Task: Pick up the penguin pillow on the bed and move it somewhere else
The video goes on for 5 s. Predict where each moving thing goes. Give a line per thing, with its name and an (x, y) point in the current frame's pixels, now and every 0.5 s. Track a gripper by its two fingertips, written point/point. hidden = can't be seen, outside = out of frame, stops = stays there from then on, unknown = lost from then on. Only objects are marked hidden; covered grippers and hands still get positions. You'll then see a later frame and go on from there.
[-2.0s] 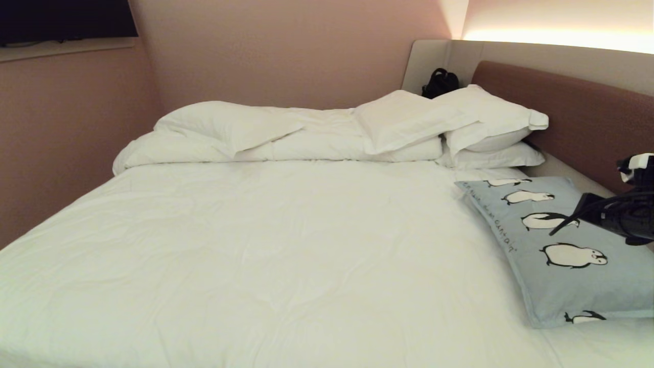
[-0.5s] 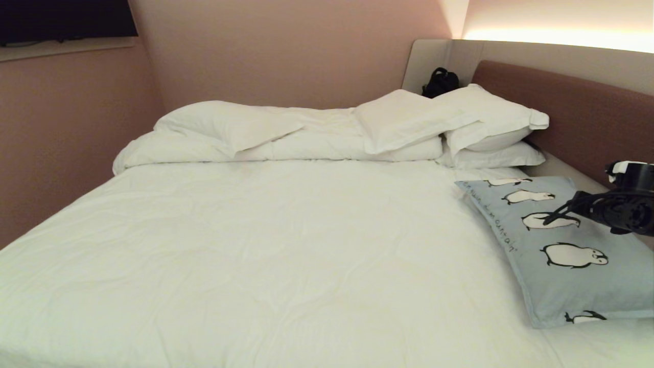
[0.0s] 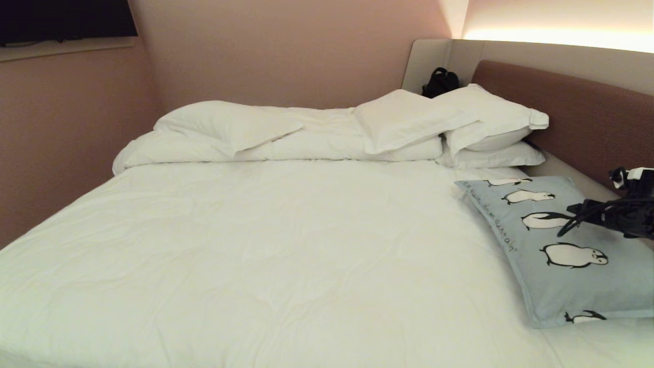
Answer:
robot's right gripper: (561, 203)/(597, 212) (553, 208)/(593, 211) (545, 222)/(585, 224) (540, 240)/(578, 244) (538, 250)/(576, 254) (537, 252)/(575, 256) (539, 245)/(577, 251) (546, 232)/(584, 239) (556, 208)/(597, 217) (557, 205)/(598, 214) (548, 224)/(587, 231)

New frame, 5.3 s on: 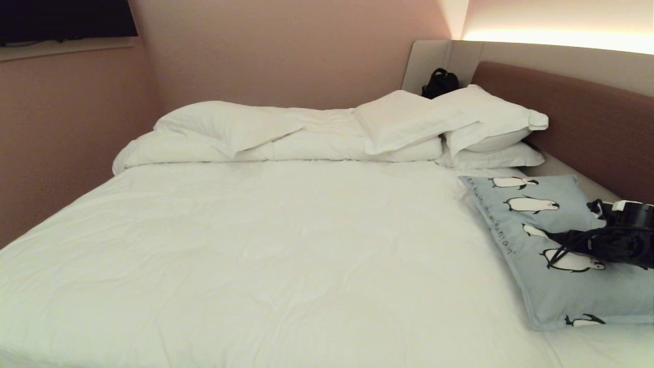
blue penguin pillow: (569, 249) (569, 249) (570, 249) (572, 246) (574, 242) (579, 227) (586, 209) (597, 187) (607, 191) stops
robot's right gripper: (542, 236)/(581, 242) (547, 243)/(572, 248) (552, 243)/(568, 246) (563, 231)/(568, 232) (570, 218)/(573, 219) (582, 199)/(582, 199) (591, 175)/(592, 175) (616, 149)/(616, 149) (628, 151)/(629, 151) (636, 150)/(637, 151) (635, 151)/(635, 151)

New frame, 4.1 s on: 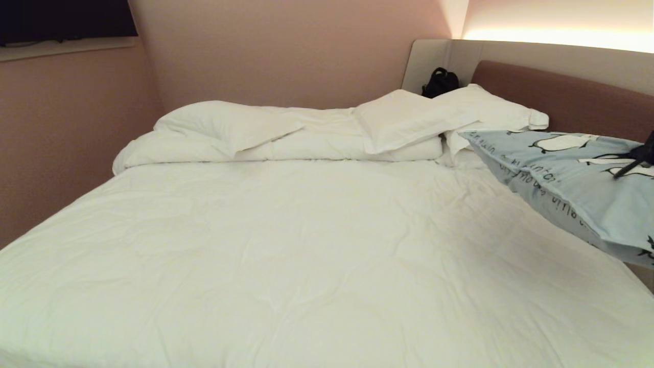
blue penguin pillow: (608, 191) (609, 192) (610, 193) (611, 194) (611, 199) (610, 203) (613, 206) (627, 206) (644, 215) (653, 219) (653, 221)
robot's right gripper: (630, 151)/(631, 151) (636, 150)/(637, 151) (634, 151)/(635, 152) (635, 151)/(635, 151) (638, 150)/(638, 151) (636, 156)/(637, 157) (640, 157)/(641, 157) outside outside outside outside

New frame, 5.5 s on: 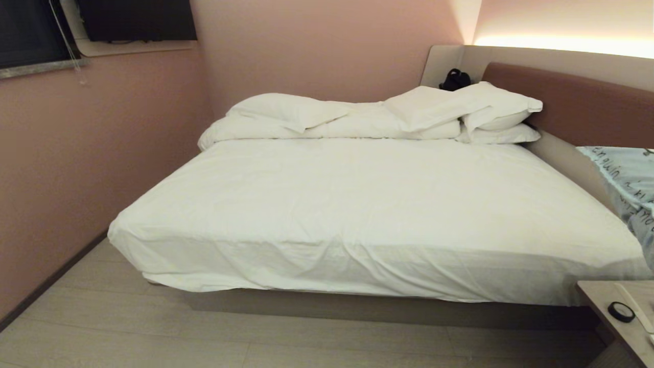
blue penguin pillow: (653, 231) (653, 259) (653, 342) (653, 342) hidden hidden hidden hidden hidden hidden hidden

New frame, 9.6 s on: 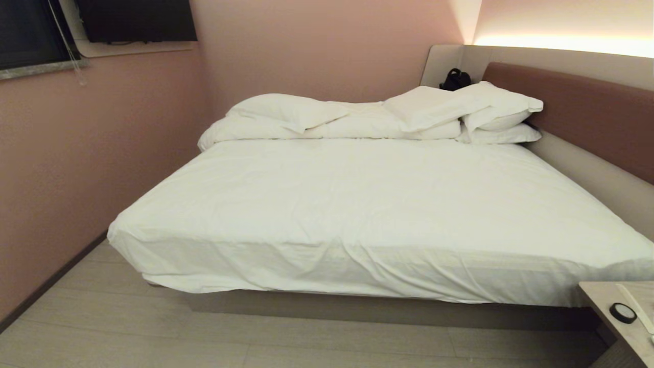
robot's right gripper: outside outside outside outside outside (611, 272)/(612, 273) (583, 266)/(583, 266) (625, 284)/(625, 284) outside outside outside

